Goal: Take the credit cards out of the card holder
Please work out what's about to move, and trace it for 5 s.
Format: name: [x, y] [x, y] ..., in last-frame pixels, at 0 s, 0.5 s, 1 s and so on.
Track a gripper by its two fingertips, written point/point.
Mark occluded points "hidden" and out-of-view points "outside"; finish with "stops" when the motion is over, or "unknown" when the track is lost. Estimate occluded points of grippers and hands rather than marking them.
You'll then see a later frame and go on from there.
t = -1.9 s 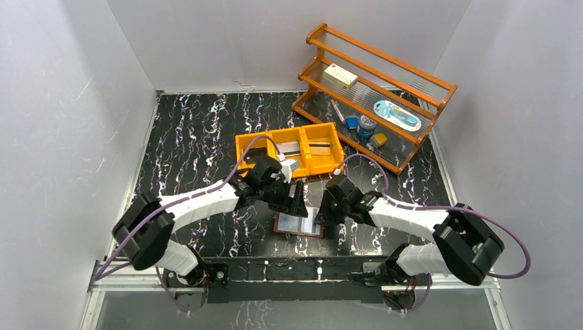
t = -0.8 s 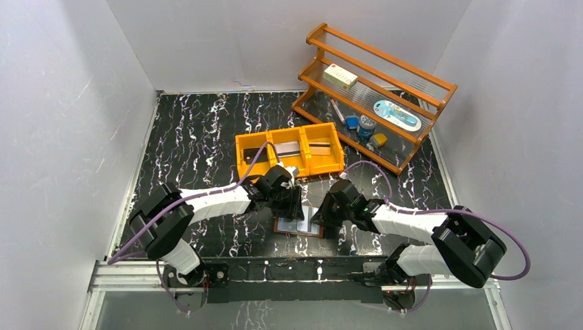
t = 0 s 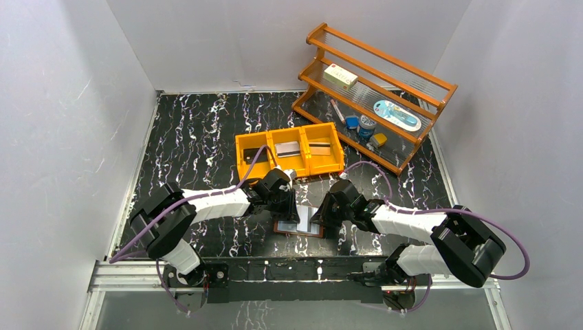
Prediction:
grey credit card with black stripe: [306, 219] [305, 218] [303, 218] [303, 218] [302, 218] [301, 218] [300, 217] [300, 217] [295, 217] [289, 216] [288, 216]
left gripper: [292, 222]/[299, 222] [291, 221]/[297, 222] [291, 221]/[297, 222] [292, 222]/[300, 222] [291, 222]/[297, 222] [290, 222]/[295, 222] [290, 222]/[295, 222] [290, 221]/[296, 222] [279, 217]/[285, 216] [266, 212]/[273, 209] [275, 214]/[282, 212]
right gripper: [312, 221]/[317, 224] [311, 221]/[317, 224] [310, 220]/[316, 223] [309, 220]/[315, 222] [309, 220]/[315, 222] [308, 220]/[314, 222] [305, 220]/[311, 222] [304, 220]/[311, 222] [300, 212]/[306, 215] [293, 204]/[298, 206] [292, 212]/[298, 215]

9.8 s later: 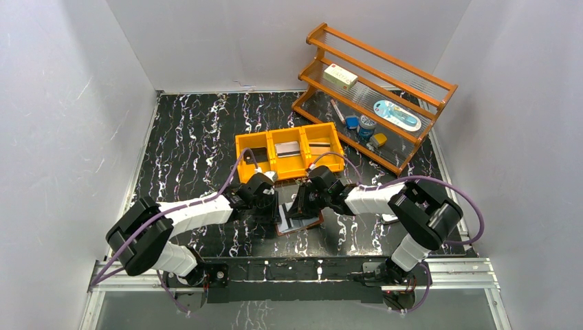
grey credit card with black stripe: [285, 216] [283, 213] [287, 201] [297, 170] hidden hidden hidden hidden hidden [288, 149] [287, 149]
left gripper: [274, 222]/[280, 221] [272, 220]/[278, 218] [247, 204]/[257, 202] [235, 195]/[244, 192] stops
right gripper: [288, 214]/[291, 216] [286, 211]/[289, 212] [290, 199]/[292, 202] [297, 167]/[300, 170] [283, 155]/[285, 157] [280, 153]/[282, 156] [279, 154]/[281, 156] [278, 154]/[280, 157] [278, 159]/[285, 160] [288, 189]/[298, 189] [284, 211]/[296, 209]

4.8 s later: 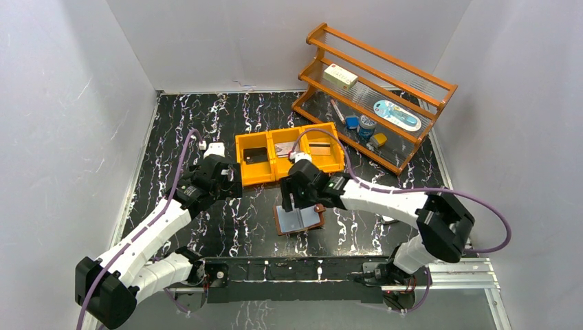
brown card holder: [299, 216] [299, 217] [299, 217] [296, 218] [295, 219] [297, 220] [298, 220] [303, 213] [307, 211] [310, 210] [312, 211]
left gripper: [232, 198]/[241, 196] [232, 198]/[241, 196] [232, 198]/[241, 196] [233, 198]/[242, 196] [239, 200]/[250, 198] [257, 204]/[272, 200] [265, 205]/[281, 202] [263, 206]/[279, 203] stops
right gripper: [286, 211]/[298, 208] [282, 213]/[293, 212] [279, 215]/[290, 214] [280, 214]/[292, 214] [283, 214]/[294, 214] [290, 217]/[297, 216] [292, 217]/[297, 217] [311, 210]/[316, 213] [323, 208]/[327, 211] [328, 204]/[332, 208] [313, 206]/[321, 208]

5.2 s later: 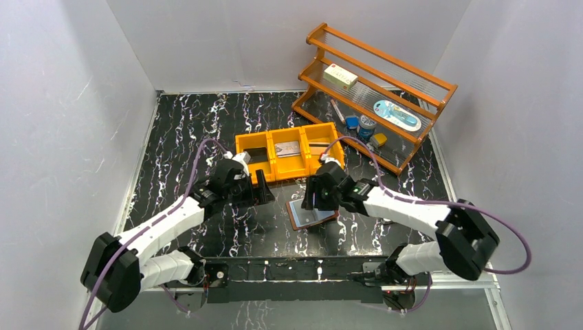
brown card holder: [312, 211] [312, 211] [312, 211] [312, 211] [306, 214] [296, 219] [291, 221] stops
left gripper: [258, 203]/[274, 200] [254, 203]/[270, 198] [254, 203]/[270, 198] [254, 203]/[270, 198] [254, 204]/[270, 198] [254, 204]/[270, 200] [255, 204]/[271, 200] [255, 205]/[271, 200] [253, 205]/[269, 199] [245, 205]/[259, 198] [239, 205]/[251, 200]
right gripper: [303, 208]/[314, 209] [293, 213]/[305, 212] [291, 216]/[302, 214] [291, 215]/[302, 214] [288, 217]/[299, 217] [281, 219]/[292, 221] [276, 221]/[288, 222] [274, 221]/[287, 222] stops

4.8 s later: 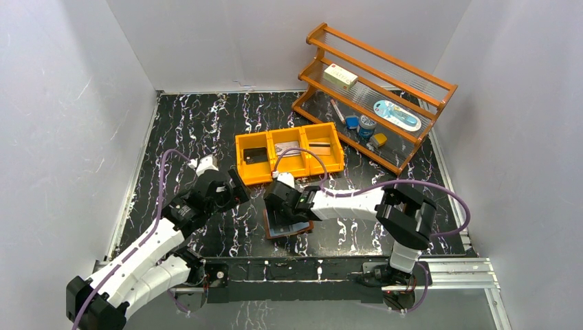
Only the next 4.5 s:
left gripper: [237, 205]/[249, 200] [242, 205]/[256, 200] [254, 206]/[265, 201] [263, 208]/[272, 204] [267, 211]/[274, 209] [270, 212]/[279, 210] [277, 211]/[290, 209] [279, 211]/[293, 209] [277, 213]/[290, 209] [280, 219]/[292, 216]
right gripper: [271, 222]/[282, 223] [271, 222]/[284, 223] [270, 220]/[283, 222] [270, 219]/[282, 221] [271, 220]/[283, 221] [278, 220]/[290, 222] [293, 211]/[305, 216] [302, 212]/[311, 218] [298, 216]/[308, 221] [298, 221]/[307, 223]

